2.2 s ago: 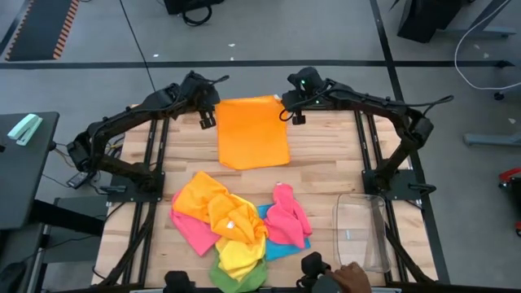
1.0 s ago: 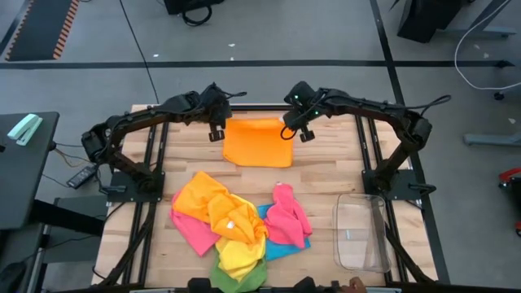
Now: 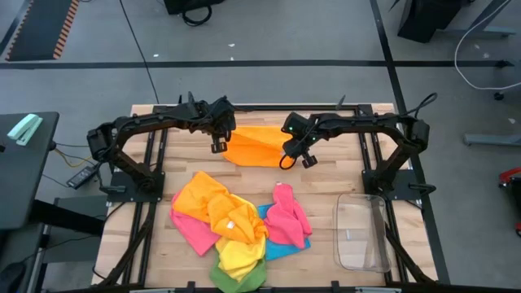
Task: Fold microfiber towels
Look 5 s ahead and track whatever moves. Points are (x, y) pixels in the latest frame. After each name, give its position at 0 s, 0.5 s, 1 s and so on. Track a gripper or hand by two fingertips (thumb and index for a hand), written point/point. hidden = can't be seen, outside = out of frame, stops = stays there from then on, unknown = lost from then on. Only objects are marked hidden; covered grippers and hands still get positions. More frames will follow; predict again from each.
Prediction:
robot's left gripper: (226, 131)/(226, 132) (224, 142)/(224, 142) (226, 148)/(226, 148) (229, 157)/(228, 161) (230, 157)/(229, 163) (230, 157)/(230, 162) (232, 164)/(232, 167) (235, 167)/(233, 171) (233, 166)/(232, 168) (230, 166)/(229, 166) (228, 163)/(228, 163)
robot's right gripper: (290, 153)/(290, 152) (290, 154)/(290, 154) (292, 157)/(292, 157) (293, 165)/(291, 161) (291, 164)/(289, 160) (289, 168)/(288, 164) (284, 169)/(282, 165) stops

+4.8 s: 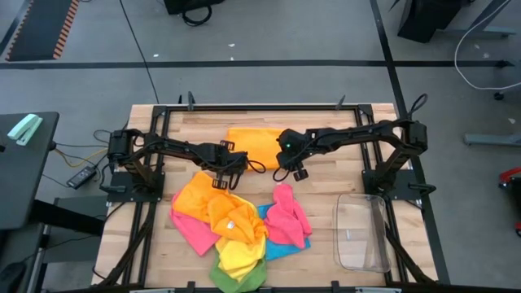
robot's left gripper: (229, 164)/(229, 166) (225, 159)/(225, 161) (225, 159)/(225, 161) (225, 160)/(225, 160) (225, 160)/(225, 160) (226, 160)/(226, 160) (226, 160)/(226, 160) (228, 158)/(227, 158) (229, 139)/(229, 140) (234, 114)/(234, 114) (232, 97)/(232, 98)
robot's right gripper: (283, 168)/(280, 160) (290, 170)/(287, 163) (294, 171)/(290, 166) (293, 171)/(291, 168) (293, 169)/(292, 167) (290, 167)/(289, 165) (289, 172)/(288, 171) (286, 166)/(286, 166) (291, 147)/(291, 147) (296, 130)/(296, 130) (296, 112)/(296, 112)

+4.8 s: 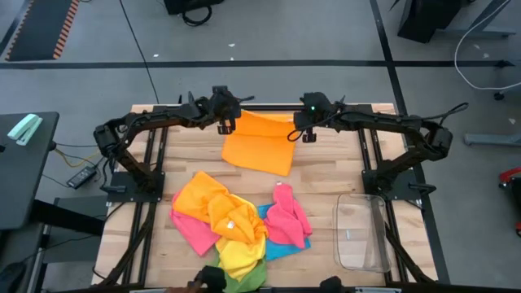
hand on the left: (198, 291)/(199, 282) (194, 287)/(200, 269) (196, 290)/(204, 273) outside outside outside outside outside outside outside outside
robot's left gripper: (232, 105)/(232, 106) (234, 95)/(235, 96) (234, 105)/(234, 105) (233, 127)/(233, 128) (227, 138)/(227, 140) (228, 145)/(228, 146) (228, 150)/(228, 151) (225, 152)/(225, 153) stops
robot's right gripper: (296, 116)/(296, 116) (297, 111)/(297, 111) (294, 123)/(294, 122) (288, 142)/(288, 141) (291, 149)/(290, 149) (290, 157)/(290, 157) (291, 166)/(291, 166) (289, 169)/(289, 168) (289, 170)/(289, 170) (292, 174)/(289, 168) (292, 172)/(289, 165)

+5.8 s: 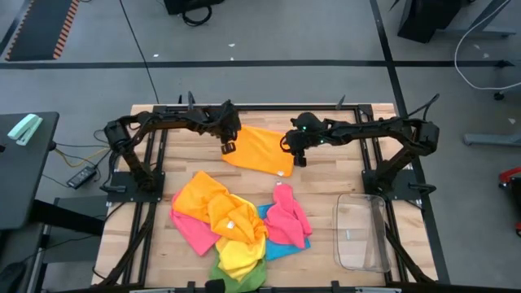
robot's left gripper: (234, 135)/(235, 138) (226, 151)/(226, 153) (227, 150)/(227, 152) (220, 149)/(220, 155) (219, 145)/(219, 151) (227, 133)/(228, 137) (220, 137)/(220, 141) (222, 145)/(222, 149) (226, 152)/(226, 155) (233, 161)/(232, 165) (245, 172)/(242, 180)
robot's right gripper: (283, 152)/(283, 145) (290, 149)/(292, 142) (285, 157)/(285, 150) (283, 158)/(283, 151) (283, 159)/(283, 152) (283, 160)/(283, 153) (284, 157)/(285, 150) (282, 175)/(282, 168) (299, 144)/(303, 139) (291, 145)/(294, 138) (290, 149)/(293, 143)

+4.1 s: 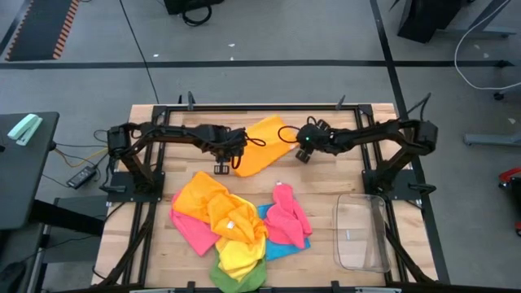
orange microfiber towel: (257, 146) (257, 146) (257, 146) (258, 146) (260, 146) (262, 149) (265, 152) (267, 153) (268, 155) (270, 157) (271, 160)
robot's left gripper: (228, 152)/(228, 155) (236, 163)/(235, 168) (245, 172)/(243, 180) (244, 174)/(242, 182) (262, 180)/(261, 187) (241, 154)/(240, 159) (235, 168)/(235, 172) (250, 166)/(250, 170) (233, 161)/(233, 163) (256, 177)/(255, 179) (246, 178)/(245, 180)
robot's right gripper: (301, 142)/(305, 136) (291, 147)/(294, 141) (289, 150)/(292, 144) (285, 158)/(287, 151) (285, 158)/(287, 151) (284, 161)/(286, 153) (283, 164)/(285, 157) (280, 167)/(281, 159) (280, 170)/(281, 162) (281, 171)/(282, 163) (282, 186)/(281, 179)

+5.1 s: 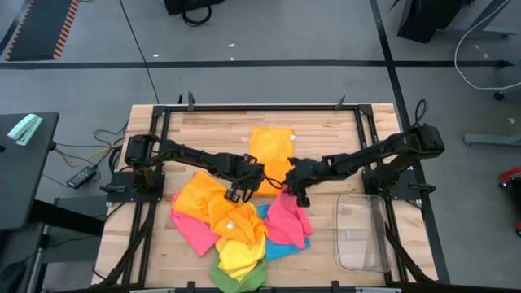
orange microfiber towel: (271, 161) (271, 161) (271, 161) (271, 162) (271, 162) (271, 162) (271, 160) (272, 158) (272, 155) stops
pink microfiber towel: (287, 219) (291, 231) stops
robot's left gripper: (248, 179)/(247, 182) (255, 185)/(252, 190) (261, 184)/(257, 192) (249, 189)/(246, 195) (249, 178)/(247, 183) (246, 178)/(244, 182) (245, 174)/(243, 178) (247, 173)/(245, 178) (250, 171)/(249, 175) stops
robot's right gripper: (283, 193)/(282, 186) (289, 218)/(287, 210) (286, 199)/(285, 190) (278, 194)/(277, 186) (270, 199)/(269, 190) (275, 197)/(274, 191) (276, 189)/(276, 189) (277, 177)/(277, 177) (274, 167)/(274, 167) (272, 156)/(272, 156) (270, 157)/(270, 157)

